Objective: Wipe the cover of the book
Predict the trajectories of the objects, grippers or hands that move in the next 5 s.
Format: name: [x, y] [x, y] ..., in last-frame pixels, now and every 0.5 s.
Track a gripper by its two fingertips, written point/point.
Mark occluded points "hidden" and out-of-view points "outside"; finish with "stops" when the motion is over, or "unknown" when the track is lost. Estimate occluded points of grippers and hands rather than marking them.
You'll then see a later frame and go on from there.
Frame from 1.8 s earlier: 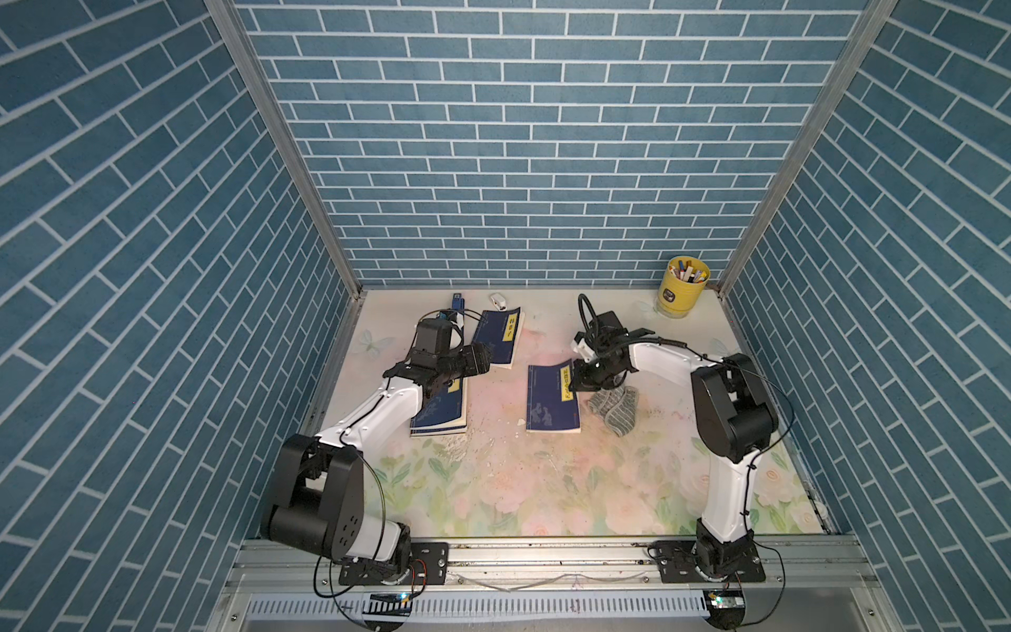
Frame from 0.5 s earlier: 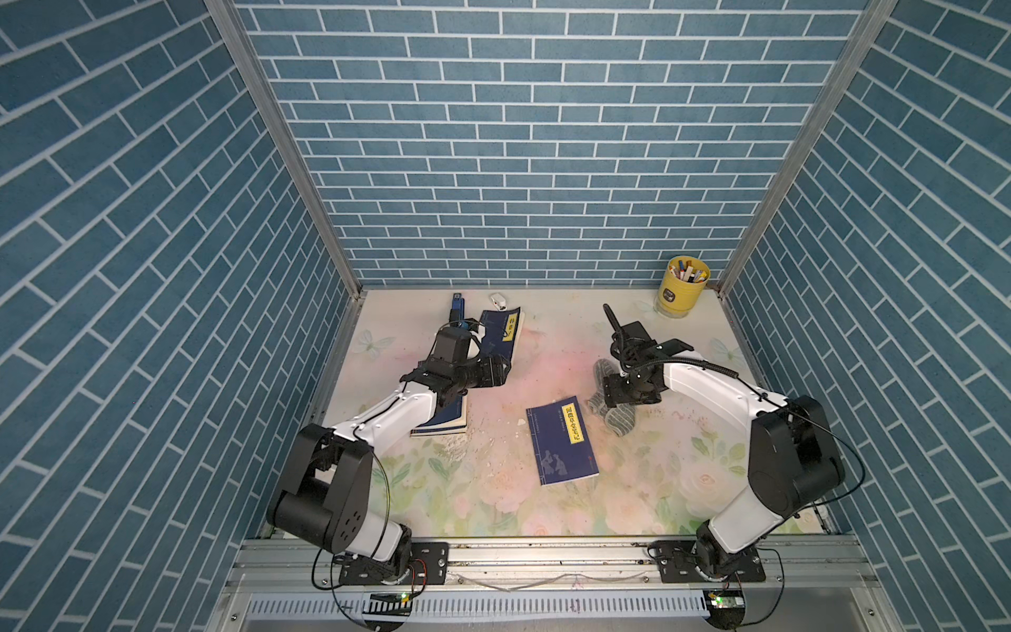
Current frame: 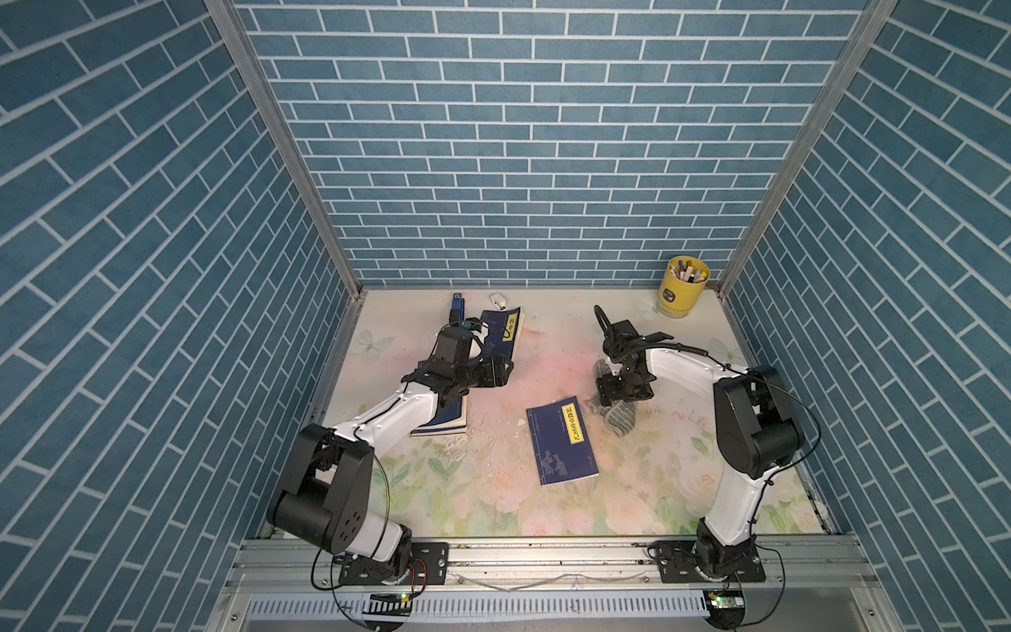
grey striped cloth: [613, 401] [622, 395] [594, 378] [582, 399] [578, 435] [568, 415] [571, 424] [575, 438] [579, 455] [557, 430] [553, 454]
robot's left gripper: [488, 365]/[513, 365] [490, 367]/[514, 367] [485, 365]/[511, 364] [470, 355]/[505, 353] [454, 358]/[492, 354] stops
robot's right gripper: [603, 403]/[629, 399] [619, 401]/[620, 401] [600, 375]/[601, 375] [566, 402]/[567, 402] [572, 441]/[573, 441] [569, 430]/[570, 429] [568, 430]/[569, 430] [575, 453]/[576, 453] [580, 472]/[581, 472] [557, 440]/[558, 440] [555, 468]/[556, 468]

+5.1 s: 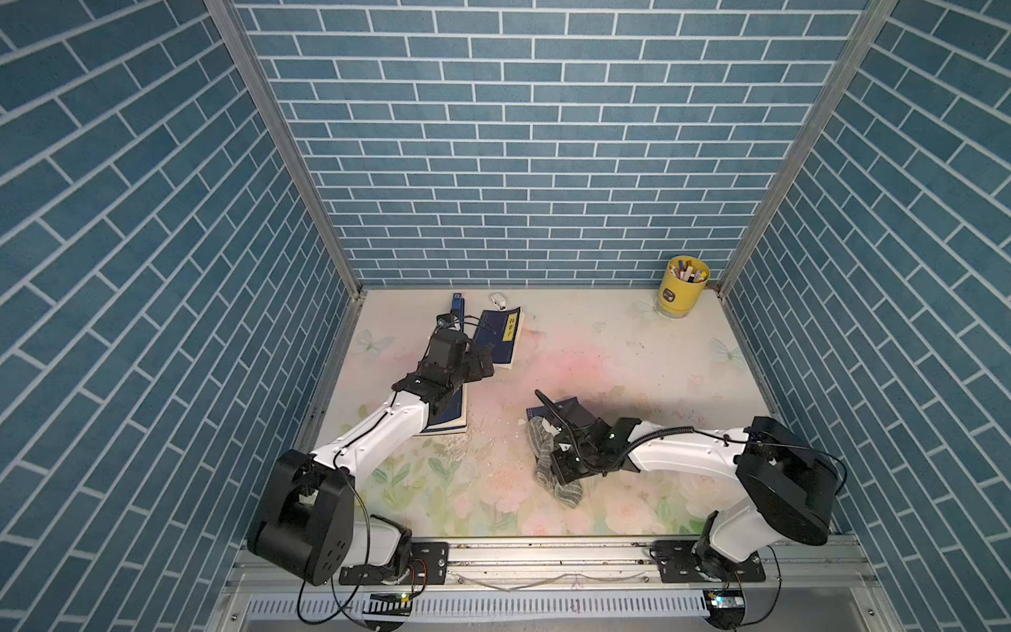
grey striped cloth: [553, 461] [546, 445] [538, 428] [541, 445] [547, 471] [551, 454] [555, 437] [558, 417] [570, 437] [576, 416] [603, 440]
robot's right gripper: [556, 473]/[557, 472] [544, 420]/[545, 420] [543, 443]/[544, 443] [538, 431]/[539, 431] [550, 480]/[551, 479] [533, 422]/[534, 422] [558, 465]/[559, 465] [551, 416]/[552, 416] [573, 455]/[575, 455] [571, 418]/[572, 418] [606, 452]/[607, 452]

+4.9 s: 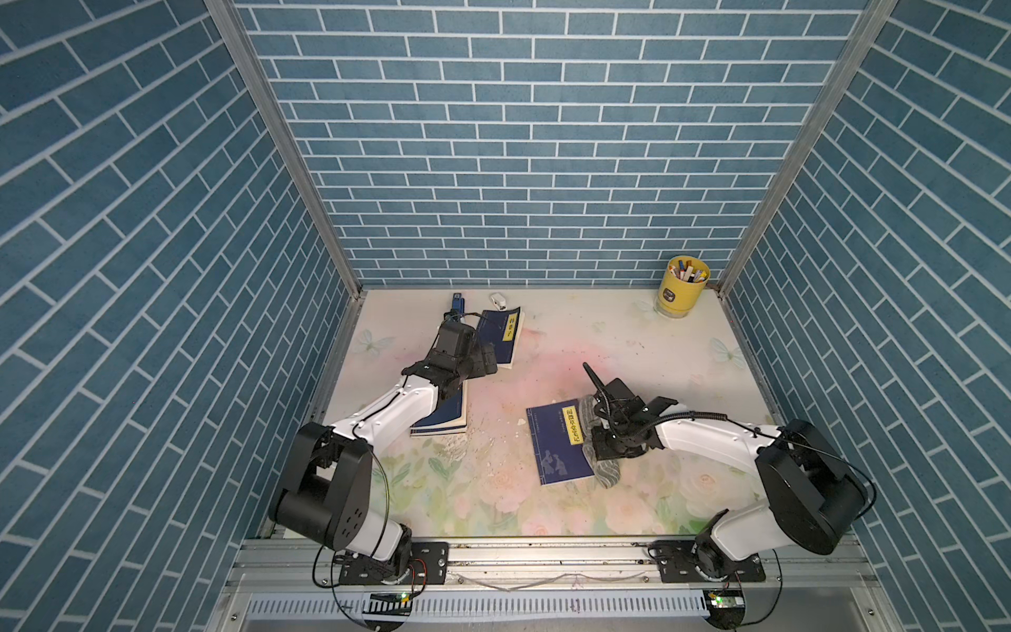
navy book with yellow label: [562, 441] [562, 441] [562, 441] [562, 441] [561, 442] [558, 443] [554, 435] [549, 428] [530, 408] [484, 370] [452, 371]
grey striped cloth: [600, 442] [615, 429] [631, 415] [637, 409] stops
robot's left gripper: [454, 359]/[491, 353] [456, 372]/[493, 365] [484, 392]/[520, 390] [504, 428]/[540, 428] [521, 445]/[553, 443] [531, 448]/[555, 446] [529, 438]/[547, 433] [534, 434]/[542, 430] [530, 414]/[533, 413] [478, 373]/[481, 372] [428, 367]/[431, 365]
robot's right gripper: [600, 452]/[601, 452] [635, 401]/[638, 401] [625, 399]/[648, 398] [588, 422]/[605, 419] [583, 453]/[594, 451] [581, 451]/[587, 450] [577, 450]/[582, 450] [568, 446]/[573, 446] [559, 433]/[568, 432] [554, 401]/[570, 400] [551, 400]/[567, 398]

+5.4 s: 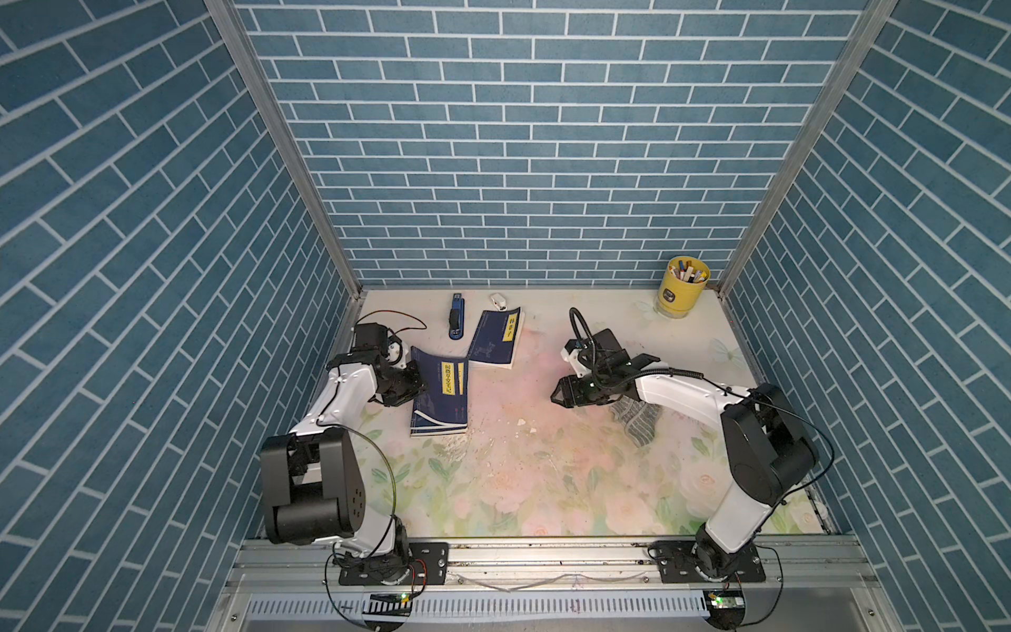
robot's left gripper: [426, 389]/[429, 387] [428, 392]/[431, 390] [431, 390]/[434, 389] [433, 392]/[437, 391] [422, 396]/[433, 393] [415, 397]/[431, 392] [410, 392]/[429, 387] [404, 388]/[428, 382] [408, 379]/[431, 373] [410, 387]/[432, 382] [399, 380]/[428, 373]

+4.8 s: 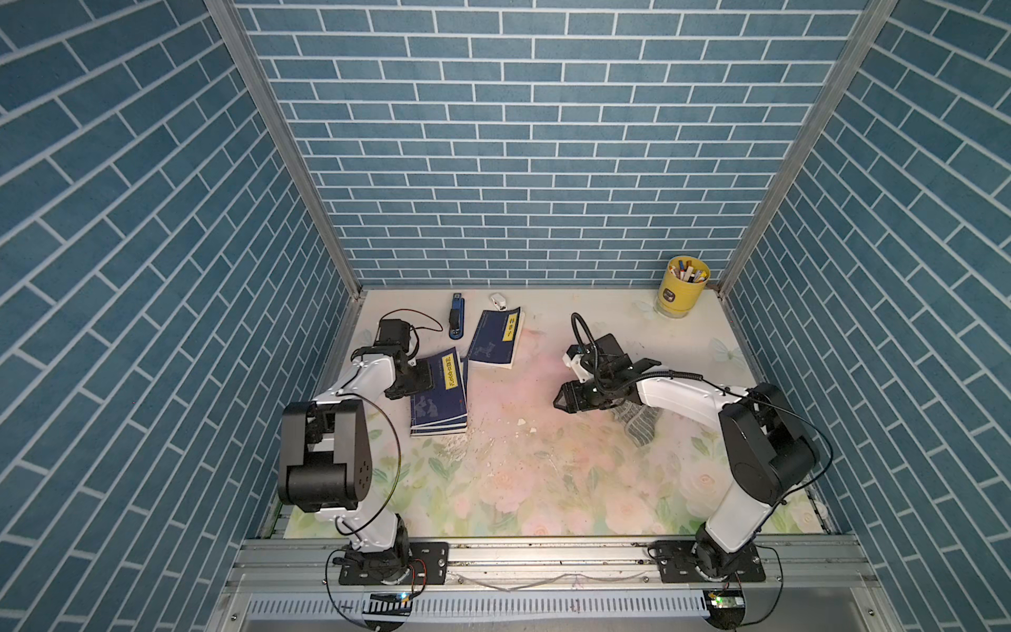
robot's left gripper: [409, 389]/[432, 384] [398, 344]/[427, 336] [403, 357]/[430, 345] [407, 361]/[433, 349] [412, 361]/[435, 351] [416, 362]/[439, 353] [410, 361]/[435, 351] [398, 384]/[426, 371] [410, 410]/[438, 394] [400, 388]/[429, 373] [454, 328]/[479, 321]
robot's right gripper: [555, 404]/[571, 402] [552, 400]/[568, 398] [553, 401]/[569, 399] [553, 401]/[569, 399] [553, 402]/[569, 400] [553, 402]/[569, 400] [553, 403]/[569, 401] [550, 398]/[566, 396] [549, 399]/[565, 398] [548, 396]/[564, 395] [526, 358]/[542, 358]

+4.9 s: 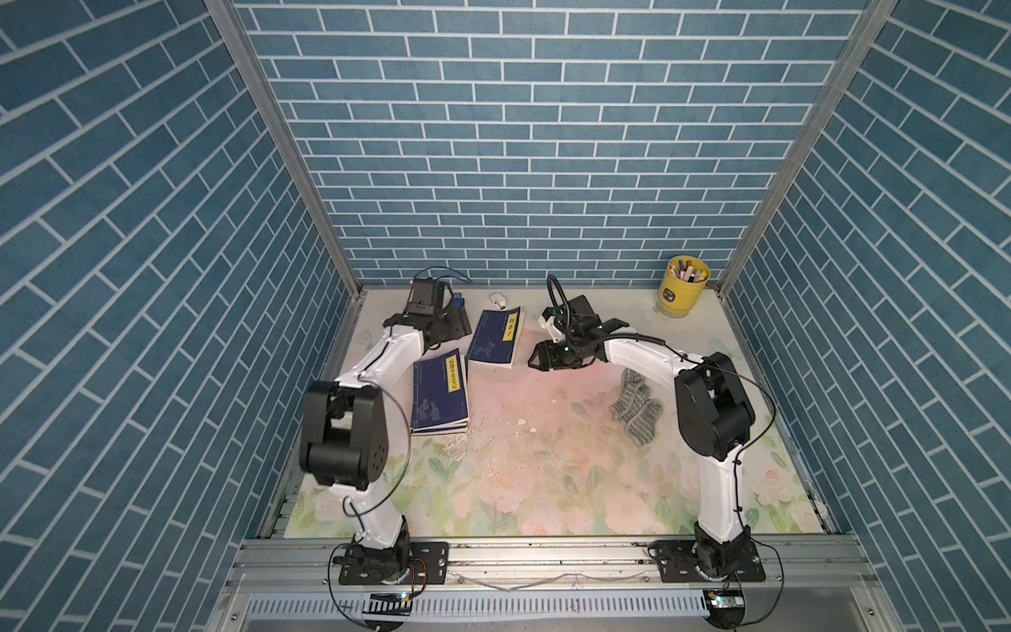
navy book with yellow label: [496, 337] [496, 337] [499, 337] [512, 349] [534, 382] [551, 414] stops
grey striped cloth: [637, 409] [637, 409] [637, 409] [637, 409] [637, 409] [637, 409] [637, 409] [637, 409] [638, 409] [623, 386] [577, 388]
robot's left gripper: [440, 331]/[467, 322] [469, 334]/[491, 329] [478, 334]/[492, 331] [491, 345]/[501, 343] [511, 381]/[521, 379] [524, 416]/[535, 415] [518, 396]/[543, 396] [522, 388]/[548, 389] [518, 389]/[545, 391] [505, 386]/[536, 387] [488, 372]/[520, 371]
robot's right gripper: [529, 364]/[545, 363] [517, 346]/[529, 346] [514, 347]/[523, 347] [526, 355]/[532, 356] [551, 392]/[557, 392] [572, 428]/[581, 426] [622, 409]/[653, 409] [623, 418]/[656, 420] [628, 407]/[648, 411] [625, 396]/[627, 396] [565, 382]/[566, 382]

